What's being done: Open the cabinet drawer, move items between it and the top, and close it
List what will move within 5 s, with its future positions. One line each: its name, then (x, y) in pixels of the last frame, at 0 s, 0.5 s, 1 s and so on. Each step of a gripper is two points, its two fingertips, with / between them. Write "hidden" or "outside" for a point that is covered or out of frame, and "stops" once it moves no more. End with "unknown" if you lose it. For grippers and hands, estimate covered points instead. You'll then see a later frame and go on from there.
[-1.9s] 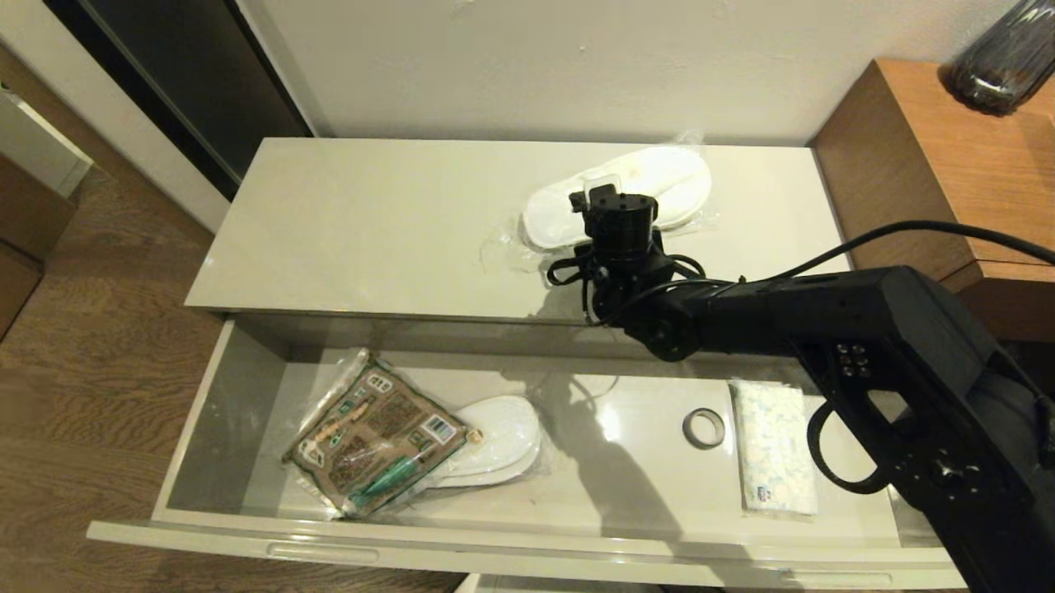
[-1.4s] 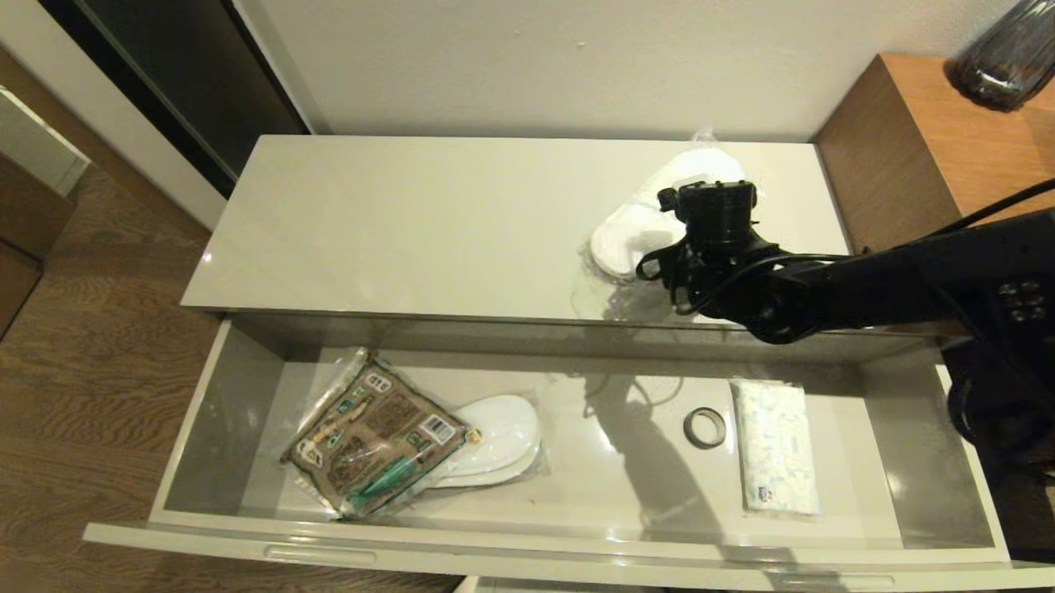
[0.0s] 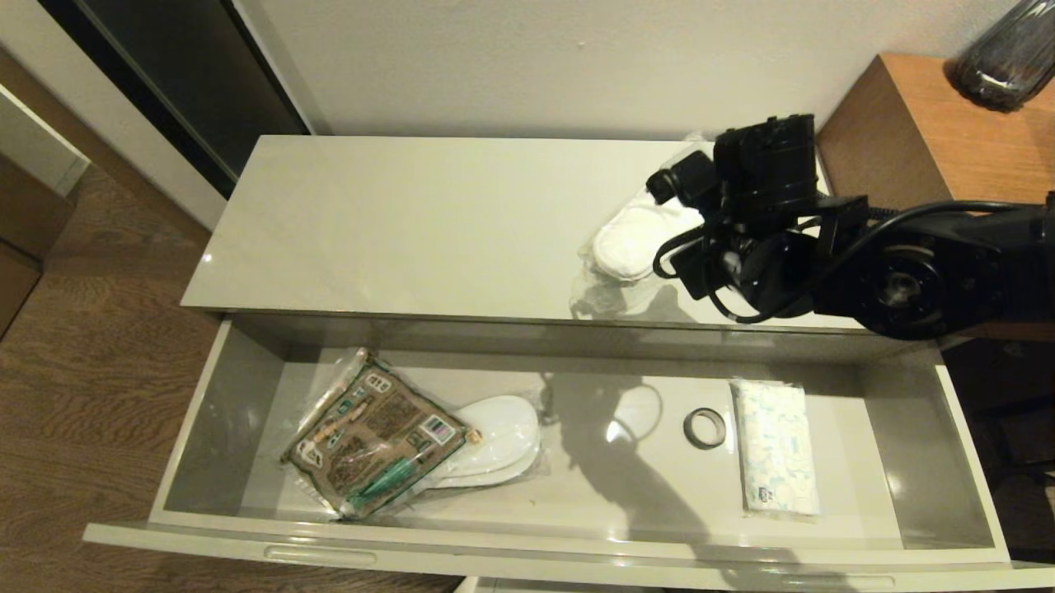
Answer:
white slippers in plastic bag: (666, 214) (666, 214) (666, 214) (664, 214) (663, 214) (661, 212) (665, 205) (696, 203) (744, 207) (791, 211) (885, 115)
robot's right gripper: (700, 246)/(704, 244) (678, 311)/(715, 270) (638, 313)/(681, 261) (615, 300)/(660, 251) (605, 304)/(650, 259) (598, 301)/(642, 262) (607, 279)/(616, 271) (625, 265)/(633, 259) (666, 251)/(675, 245) (727, 200)/(739, 193) (833, 99)/(852, 91)

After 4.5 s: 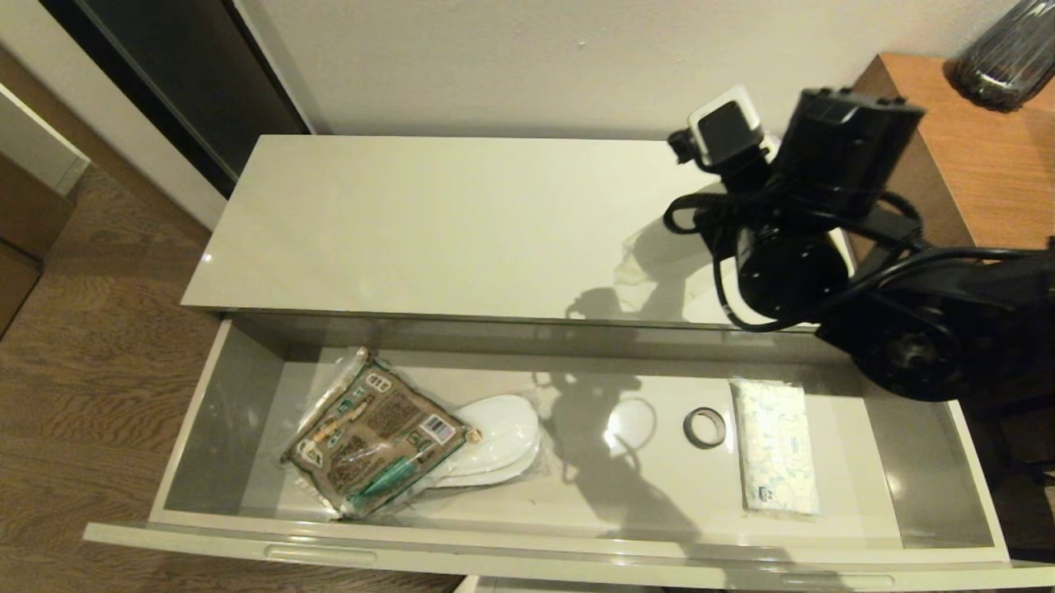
white slippers in plastic bag: (795, 211) (891, 108) (968, 92) (974, 185) (927, 279) (897, 369) (897, 425) (843, 437) (766, 433) (704, 433) (707, 455)
robot's right gripper: (735, 192)/(747, 185) (839, 95)/(858, 87) (1001, 61)/(1029, 50) (1001, 232)/(1025, 221) (950, 315)/(969, 303) (916, 422)/(929, 409) (941, 491)/(951, 478) (902, 508)/(909, 495) (790, 474)/(797, 461) (687, 475)/(697, 466) (690, 489)/(700, 485)

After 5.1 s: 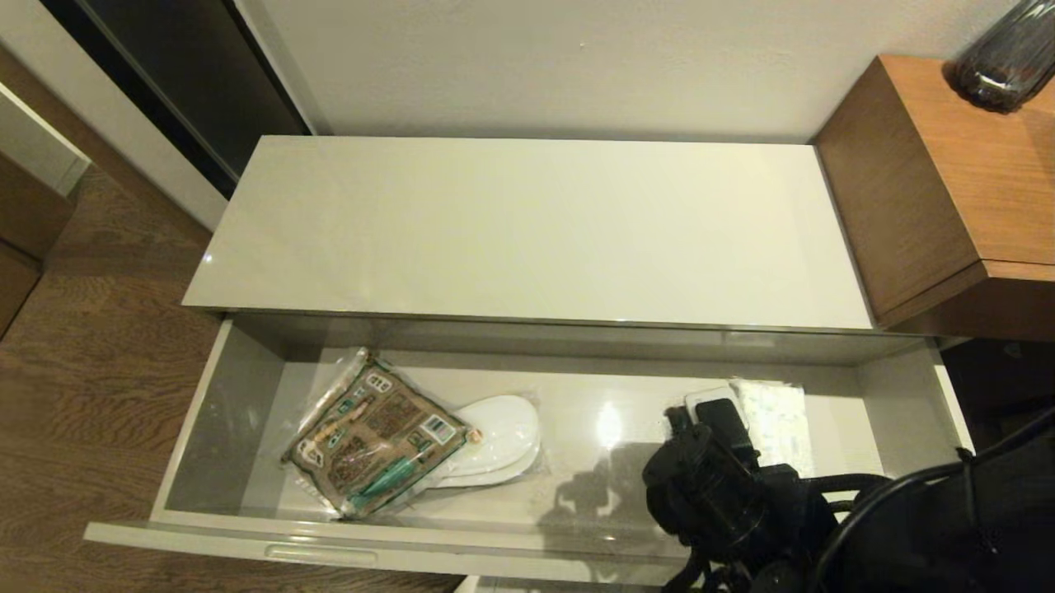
white slippers in plastic bag: (719, 455) (736, 456) (745, 453) (757, 445) (768, 438) stops
robot's right gripper: (703, 480)/(713, 477) (754, 441)/(765, 441) (791, 453)/(813, 454) (771, 443)/(843, 449) (795, 436)/(896, 442) (920, 498)/(999, 501) outside outside outside outside outside

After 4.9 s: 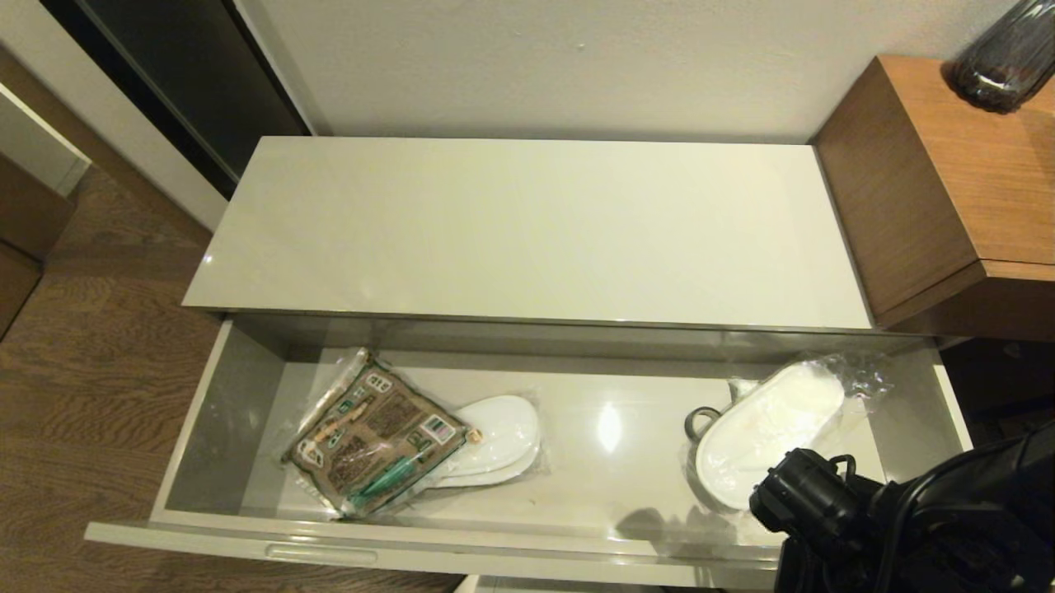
white slippers in plastic bag: (771, 435) (769, 422) (768, 419) (767, 418) (767, 417) (767, 417) (763, 404) (747, 353) (732, 308) hidden hidden
glossy white cabinet drawer: (564, 451) (565, 442) (565, 438) (565, 436) (565, 435) (565, 435) (567, 424) (571, 391) (574, 361) stops
robot's right gripper: outside (819, 583)/(822, 585) (825, 516)/(828, 517) (844, 493)/(847, 495) (843, 573)/(847, 575) outside (811, 560)/(814, 561) (789, 480)/(791, 481) (785, 352)/(787, 354) (820, 343)/(823, 344) outside

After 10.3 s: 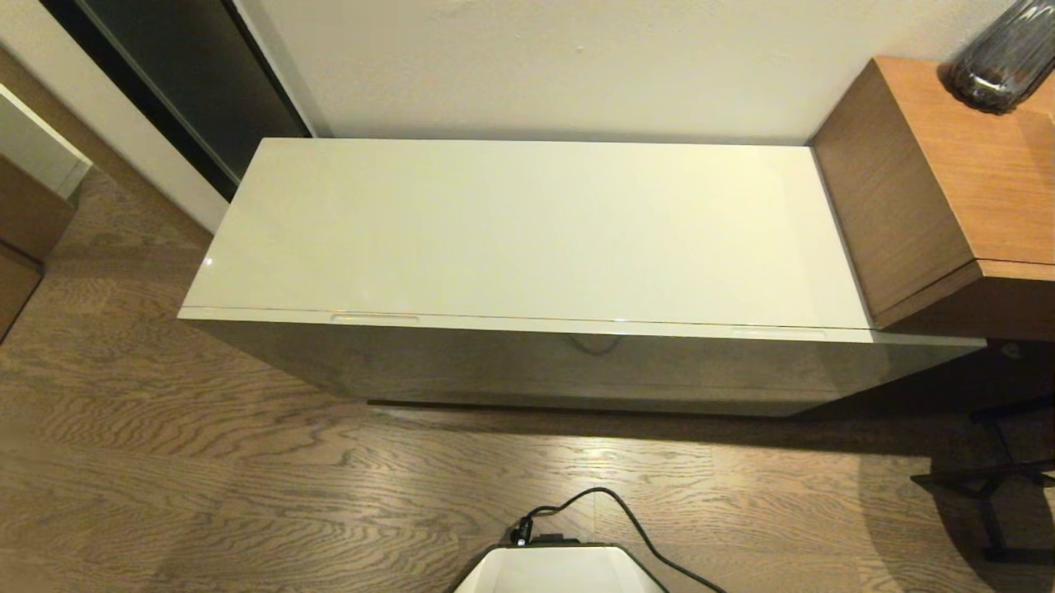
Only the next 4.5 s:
white slippers in plastic bag: hidden hidden hidden hidden hidden hidden hidden (744, 347) (773, 443) (770, 438)
glossy white cabinet drawer: (575, 352) (575, 352) (575, 352) (575, 352) (575, 352) (575, 352) (575, 356) (572, 379) (564, 460) (564, 453)
robot's right gripper: outside outside (815, 379)/(818, 379) (752, 350)/(754, 351) (748, 334)/(750, 335) (746, 332)/(748, 333) (751, 364)/(753, 365) (773, 445)/(775, 446) (861, 531)/(864, 532) (875, 544)/(878, 545)

